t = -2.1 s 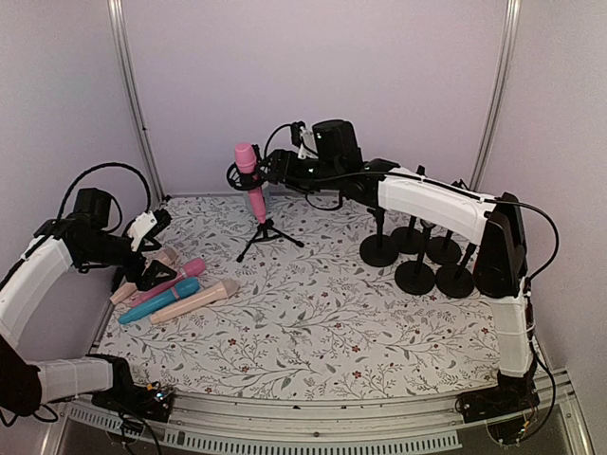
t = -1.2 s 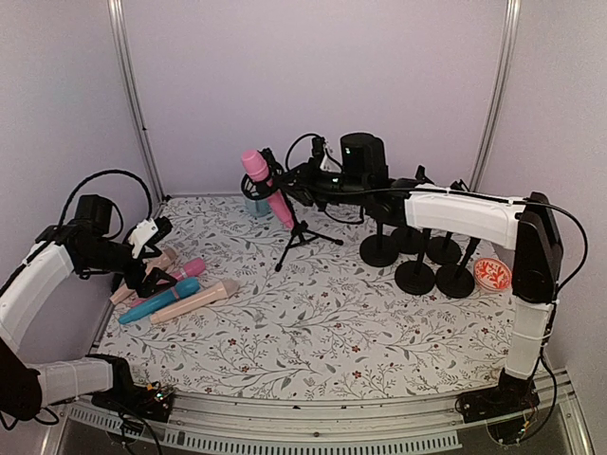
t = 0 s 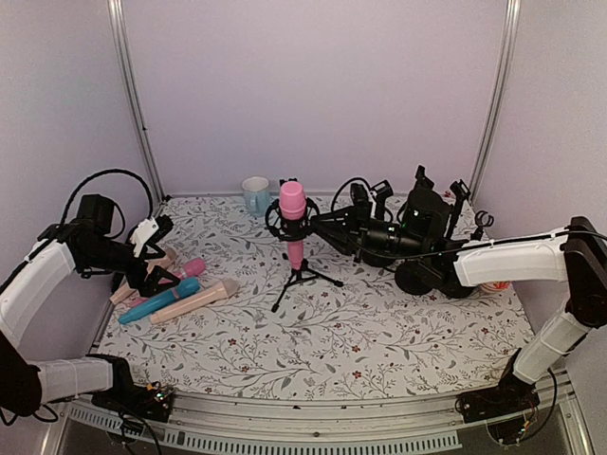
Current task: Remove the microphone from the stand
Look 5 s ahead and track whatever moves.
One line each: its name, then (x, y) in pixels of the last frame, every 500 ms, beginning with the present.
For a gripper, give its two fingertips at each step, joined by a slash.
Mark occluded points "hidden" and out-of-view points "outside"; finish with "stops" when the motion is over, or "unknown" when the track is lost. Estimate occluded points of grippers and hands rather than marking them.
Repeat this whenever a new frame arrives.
pink microphone: (294, 224) (297, 225) (297, 225) (297, 225) (299, 211) (305, 152) (312, 112) (257, 150) (203, 189) (172, 218) (187, 231)
robot's left gripper: (164, 255)/(178, 282) (163, 254)/(178, 281) (164, 253)/(179, 279) (164, 251)/(179, 278) (165, 246)/(179, 272) (166, 245)/(180, 272) (167, 244)/(180, 271) (162, 210)/(166, 252) (171, 228)/(168, 258) (173, 243)/(173, 256) (174, 253)/(179, 263)
robot's right gripper: (312, 220)/(312, 226) (321, 212)/(336, 229) (285, 213)/(317, 198) (282, 213)/(304, 198) (285, 201)/(302, 190) (300, 124)/(319, 114) (318, 78)/(335, 73) (219, 159)/(234, 152) (171, 181)/(184, 175) (164, 199)/(187, 185) (254, 137)/(295, 128)

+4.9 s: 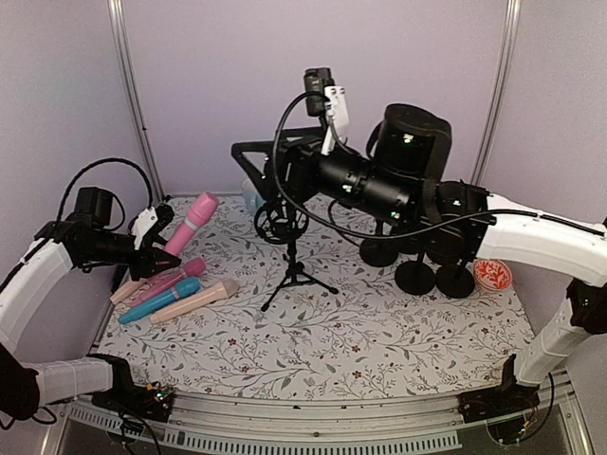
pink microphone: (188, 229) (177, 245) (171, 257) (171, 264) (174, 271) (178, 277) (180, 279) (182, 282) (179, 279) (177, 276) (173, 272)
black tripod stand with shock mount: (291, 244) (291, 244) (291, 244) (291, 244) (291, 244) (291, 244) (291, 244) (291, 244) (291, 244) (303, 243) (319, 242)
pink microphone: (170, 282) (170, 282) (171, 283) (174, 288) (179, 297) (182, 304) (183, 304) (183, 305) (180, 300) (176, 293) (174, 289)
blue microphone: (160, 300) (160, 300) (161, 301) (164, 306) (167, 315) (170, 322) (170, 323) (171, 324) (169, 318) (166, 311) (164, 307)
beige microphone: (195, 300) (195, 300) (196, 302) (198, 306) (203, 315) (207, 323) (209, 326) stops
robot's left gripper: (175, 251)/(179, 261) (161, 259)/(167, 267) (154, 273)/(161, 281) (153, 273)/(163, 284) (159, 281)/(168, 291) (163, 259)/(172, 272) (165, 261)/(174, 275) (170, 262)/(177, 277) (173, 264)/(180, 278) stops
robot's right gripper: (232, 151)/(274, 138) (304, 170)/(342, 164) (313, 177)/(350, 173) (314, 185)/(349, 183) (305, 226)/(339, 221) (302, 261)/(324, 263) (292, 263)/(304, 272) (284, 255)/(293, 266) (284, 247)/(289, 255) (294, 249)/(296, 253) (320, 252)/(323, 256)

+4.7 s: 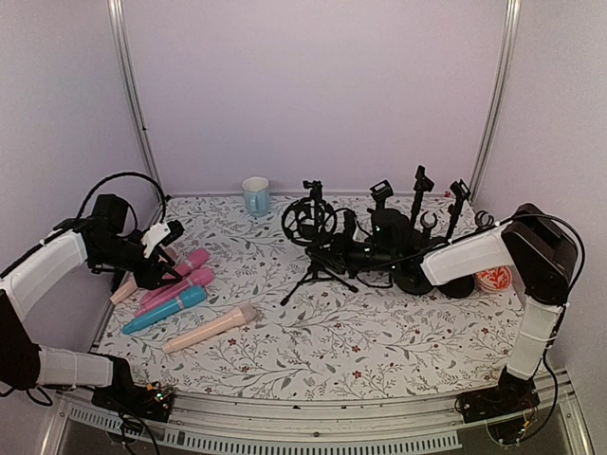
black tripod stand with shock mount: (314, 242) (322, 242) (329, 240) (331, 234) (331, 233) (331, 233) (331, 233) (331, 233) (332, 232) (335, 229) (337, 226)
robot's right gripper: (310, 249)/(312, 253) (324, 253)/(327, 256) (325, 249)/(329, 252) (327, 244)/(333, 246) (336, 233)/(348, 243) (331, 238)/(336, 249) (330, 239)/(334, 249) (330, 238)/(332, 244) (331, 238)/(333, 243) (334, 236)/(337, 240) (337, 231)/(342, 233)

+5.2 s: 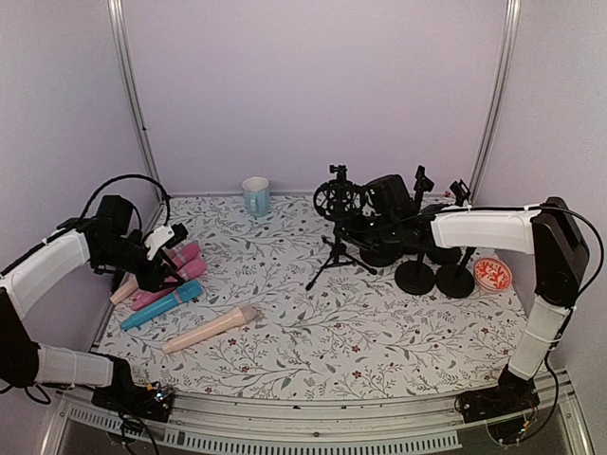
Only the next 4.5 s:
black tripod stand with shock mount: (339, 225) (324, 231) (323, 249) stops
robot's left gripper: (176, 269)/(183, 283) (176, 268)/(183, 282) (178, 267)/(185, 281) (179, 266)/(186, 280) (174, 257)/(190, 281) (163, 251)/(185, 266) (158, 244)/(184, 256) (152, 231)/(180, 238) stops
robot's right gripper: (335, 231)/(341, 234) (329, 215)/(339, 224) (330, 235)/(338, 247) (330, 238)/(339, 249) (321, 234)/(352, 239) (400, 239)/(437, 238) (459, 232)/(494, 237) (466, 233)/(499, 235) (464, 233)/(496, 235) (461, 234)/(492, 234)

